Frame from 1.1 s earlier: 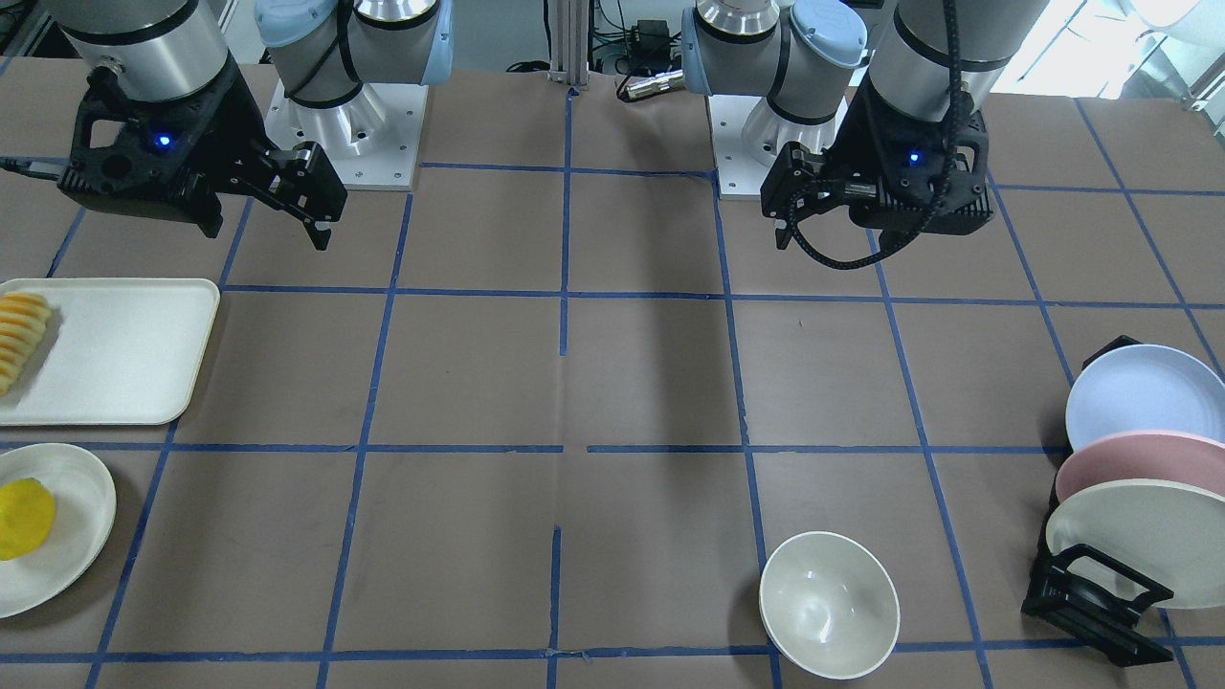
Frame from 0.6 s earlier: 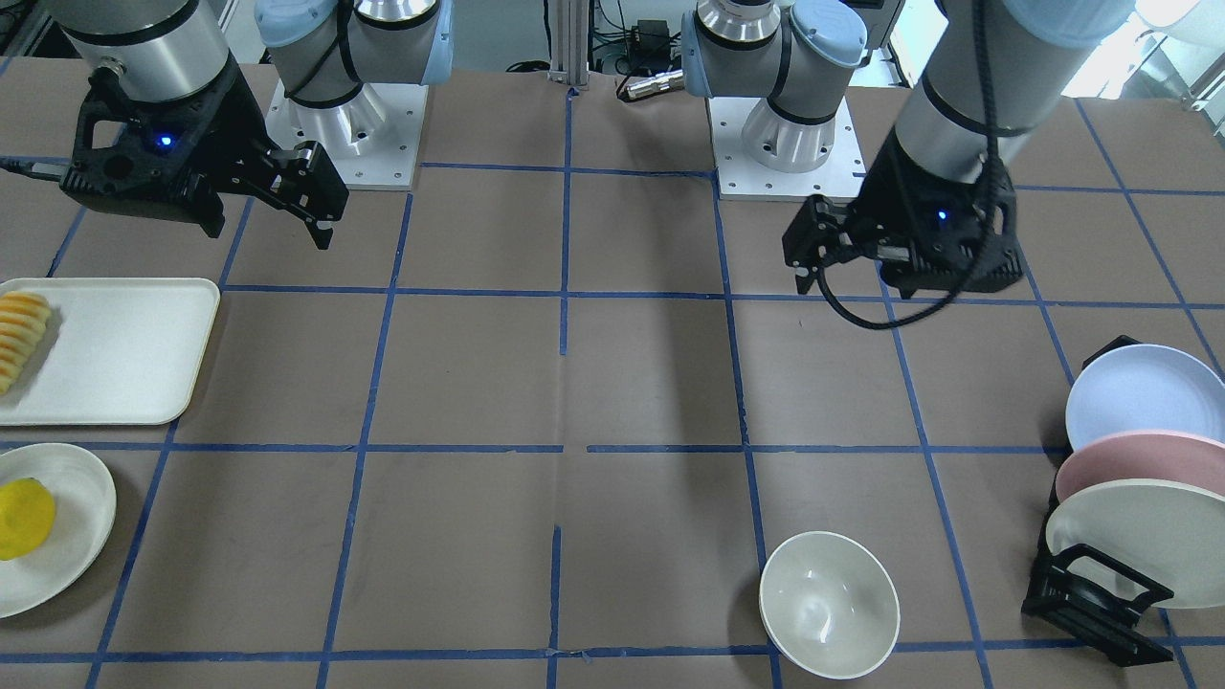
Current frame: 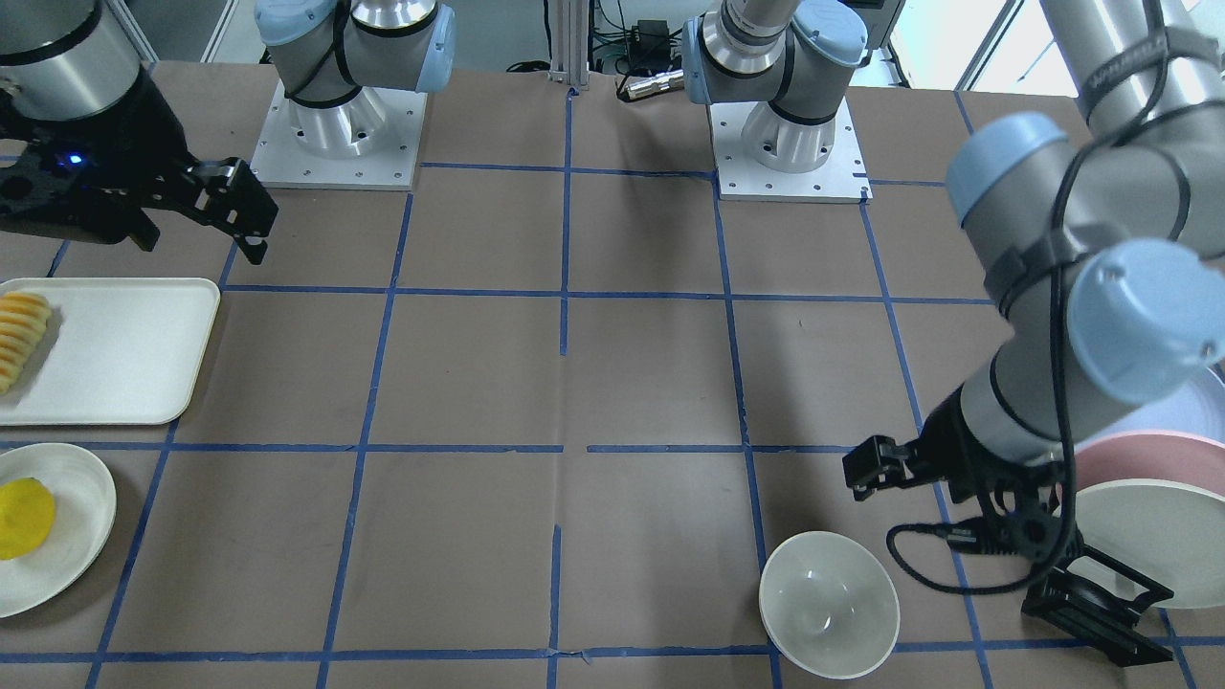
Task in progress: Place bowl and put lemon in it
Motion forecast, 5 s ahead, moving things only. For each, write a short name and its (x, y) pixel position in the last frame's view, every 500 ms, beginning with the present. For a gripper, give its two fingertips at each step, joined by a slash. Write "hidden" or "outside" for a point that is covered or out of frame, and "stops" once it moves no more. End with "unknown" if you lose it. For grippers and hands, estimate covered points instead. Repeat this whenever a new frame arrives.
white bowl: (829, 605) (829, 605) (829, 605) (791, 584) (743, 558) (695, 532) (603, 473) (563, 443) stops
yellow lemon: (19, 519) (19, 519) (19, 519) (19, 519) (19, 519) (19, 519) (9, 507) (38, 470) (94, 418) (277, 394) (408, 402)
robot's left gripper: (949, 492)/(861, 490) (941, 569)/(864, 565) (906, 594)/(841, 594) (869, 602)/(860, 602) (866, 600)/(866, 600) (770, 561)/(770, 561) (635, 475)/(635, 475) (615, 445)/(615, 445) (643, 447)/(624, 446) (733, 400)/(652, 396) (831, 310)/(743, 301)
robot's right gripper: (261, 256)/(163, 243) (161, 317)/(65, 303) (51, 397)/outside (25, 470)/outside (43, 494)/outside (64, 506)/outside (53, 504)/outside (45, 447)/outside (138, 401)/(79, 394) (323, 377)/(263, 369) (446, 379)/(389, 371)

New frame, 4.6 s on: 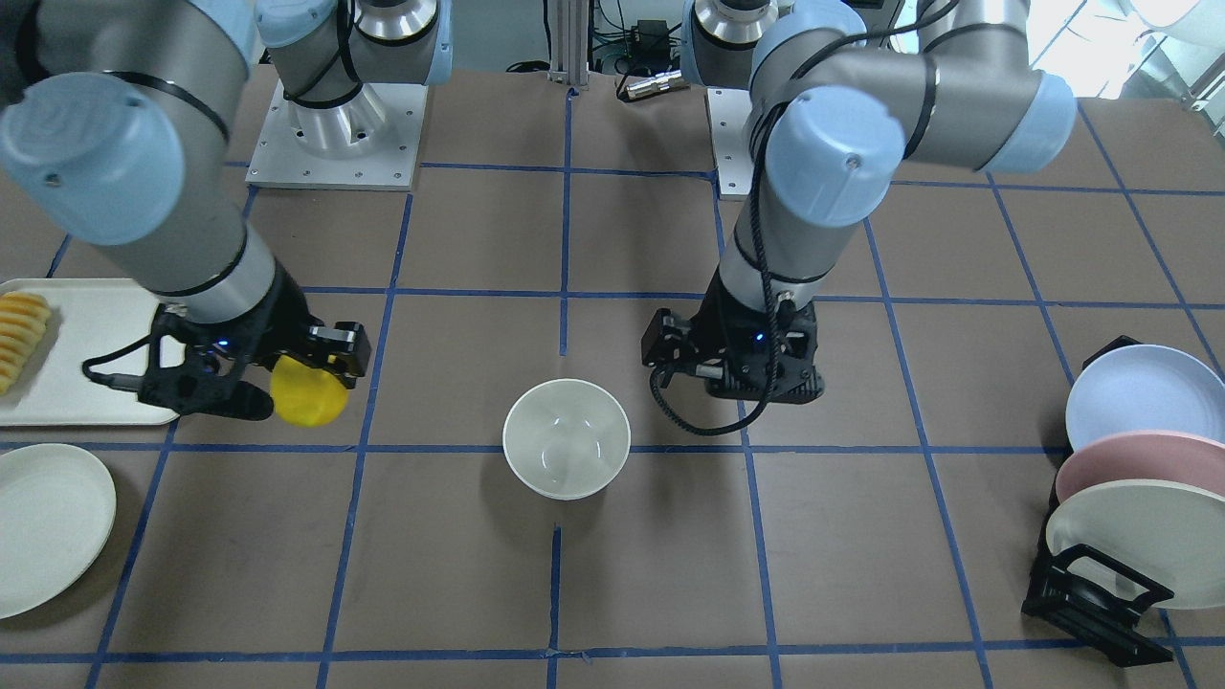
yellow lemon: (308, 390) (428, 404) (521, 421) (549, 429) (562, 435) stops
robot's left gripper: (750, 386)/(668, 380) (842, 295)/(754, 287) (863, 263)/(773, 256) (870, 266)/(779, 257) (869, 269)/(778, 257) (871, 259)/(779, 249) (871, 252)/(780, 246) (883, 251)/(792, 247) (884, 258)/(792, 254) (888, 258)/(794, 254) (884, 251)/(790, 245)
robot's right gripper: (351, 375)/(291, 367) (464, 383)/(408, 376) (548, 406)/(496, 401) (588, 424)/(538, 421) (587, 423)/(540, 419) (587, 423)/(538, 419) (591, 419)/(519, 413) (490, 377)/(409, 365) (372, 333)/(280, 325) (330, 305)/(235, 295) (321, 282)/(225, 271)

